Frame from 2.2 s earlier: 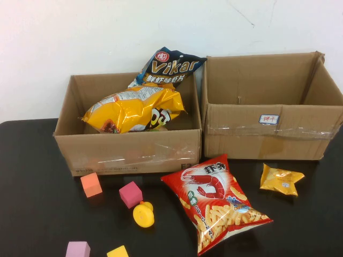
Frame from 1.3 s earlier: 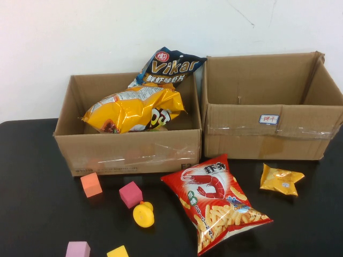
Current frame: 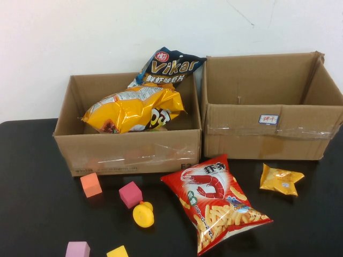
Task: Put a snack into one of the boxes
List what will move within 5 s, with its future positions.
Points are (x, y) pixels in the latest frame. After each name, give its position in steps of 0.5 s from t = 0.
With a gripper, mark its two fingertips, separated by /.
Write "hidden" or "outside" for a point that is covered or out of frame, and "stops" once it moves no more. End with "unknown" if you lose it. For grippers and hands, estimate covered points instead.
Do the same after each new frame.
small yellow snack packet: (280, 180) (280, 180) (280, 180) (280, 180) (280, 180) (280, 180) (280, 180) (280, 180) (281, 181) (282, 186) (284, 192)
robot's left gripper: outside outside outside outside outside (6, 220)/(6, 220) (13, 218)/(13, 218) stops
robot's right gripper: outside outside outside outside outside outside (342, 170)/outside (289, 175)/(308, 178) (284, 187)/(298, 188) (290, 195)/(291, 195) (299, 174)/(299, 174)

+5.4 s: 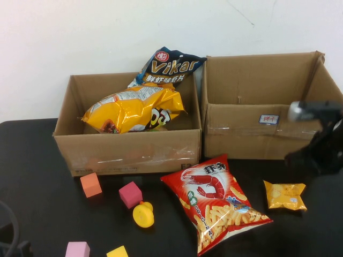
robot's left gripper: (13, 221)/(13, 221) (14, 221)/(14, 221) (14, 221)/(14, 221) (15, 221)/(15, 221) (16, 220)/(18, 220) (44, 235)/(58, 240) (148, 202)/(149, 203) (202, 178)/(218, 216) (224, 177)/(240, 211) (224, 198)/(230, 214) (233, 208)/(235, 212)
robot's right gripper: (298, 177)/(301, 176) (279, 201)/(304, 200) (280, 199)/(289, 200) (281, 150)/(289, 150) (271, 76)/(280, 76) (276, 76)/(298, 73) outside outside outside outside outside

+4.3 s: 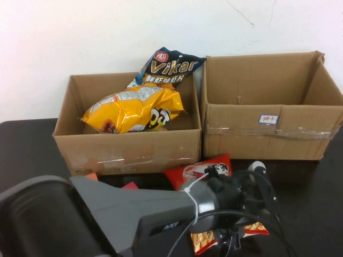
red shrimp cracker bag: (214, 202) (212, 197) (232, 210) (228, 180) (181, 120) (107, 40) (105, 59) (104, 78) (104, 81) stops
robot's left gripper: (222, 190)/(234, 220) (226, 202)/(229, 208) (247, 214)/(249, 218) (250, 196)/(253, 200) (205, 89)/(208, 93) (117, 27)/(121, 28) (104, 50)/(137, 55) outside (37, 80)/(37, 80) (18, 177)/(18, 177) (22, 186)/(22, 186)

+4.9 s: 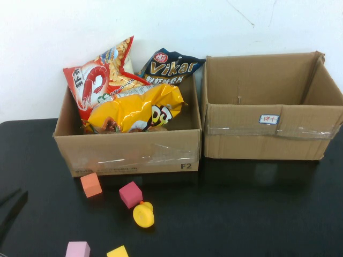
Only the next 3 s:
robot's left gripper: (21, 185)/(21, 185) (14, 199)/(14, 199) outside outside stops

